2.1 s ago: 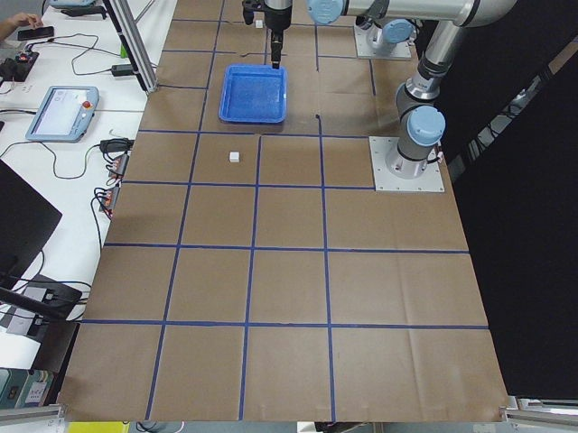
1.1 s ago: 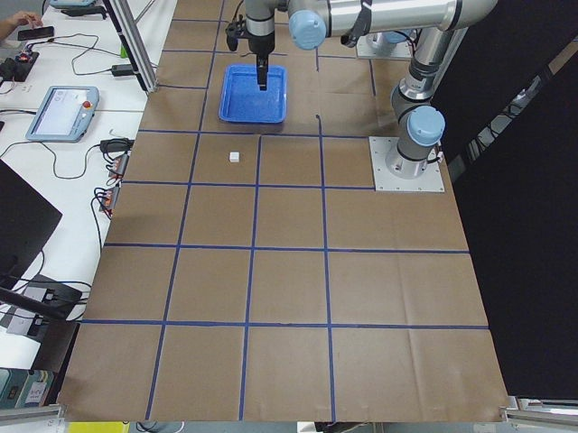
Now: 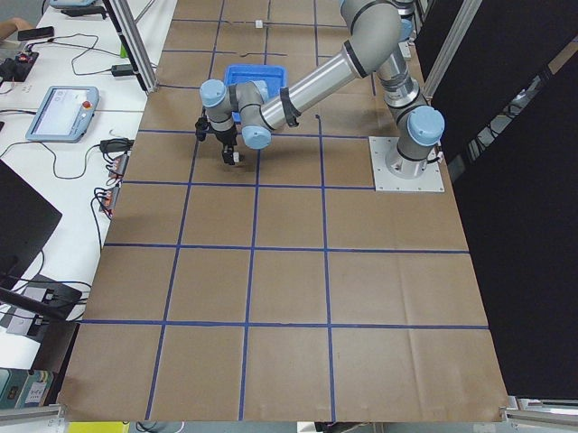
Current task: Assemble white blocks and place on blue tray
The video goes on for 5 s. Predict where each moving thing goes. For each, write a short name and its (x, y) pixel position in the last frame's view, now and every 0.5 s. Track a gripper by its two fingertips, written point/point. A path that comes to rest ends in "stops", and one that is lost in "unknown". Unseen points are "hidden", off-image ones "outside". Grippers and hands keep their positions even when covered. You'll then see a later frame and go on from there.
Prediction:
white block: (234, 157) (234, 155) (236, 146) (243, 114) (252, 95) (258, 93) stops
robot's left gripper: (232, 163)/(235, 145) (235, 164)/(237, 150) (234, 154)/(237, 147) (241, 116)/(247, 111) (249, 99)/(256, 97) (254, 96)/(262, 96) (256, 97)/(266, 97) (249, 89)/(270, 89) (250, 72)/(273, 69) (260, 62)/(281, 54) (270, 65)/(288, 52)
robot's right gripper: outside outside outside outside outside outside (266, 3)/(249, 4) (268, 17)/(251, 18) (271, 24)/(254, 25) (269, 27)/(256, 27) (264, 26)/(257, 26)

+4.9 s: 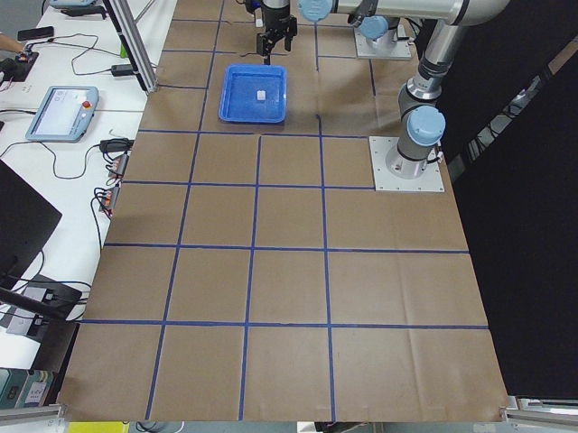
white block: (259, 23) (254, 15) (249, 11) (246, 26) (245, 53) (248, 72) (255, 81) (262, 89) stops
robot's left gripper: (268, 65)/(287, 53) (280, 64)/(292, 48) stops
robot's right gripper: (264, 26)/(258, 27) (260, 17)/(253, 17) (255, 14)/(247, 14) (250, 29)/(243, 28) (248, 56)/(240, 55) (256, 81)/(248, 80) (263, 88)/(255, 87) (267, 92)/(259, 91) stops

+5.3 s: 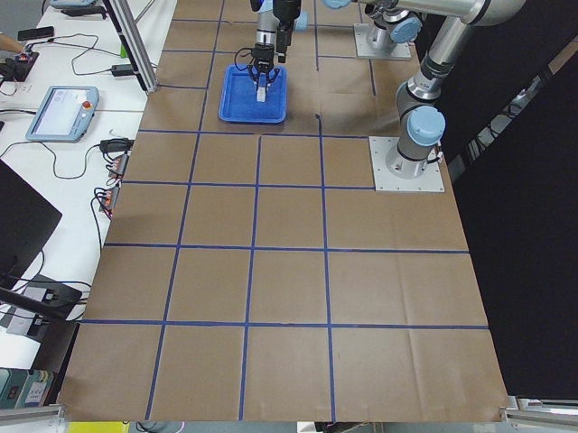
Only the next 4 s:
robot's right gripper: (266, 95)/(259, 94) (266, 95)/(259, 94) (267, 95)/(258, 94) (268, 94)/(255, 92) (264, 74)/(245, 69) (265, 47)/(250, 39) (270, 18)/(264, 8) outside outside

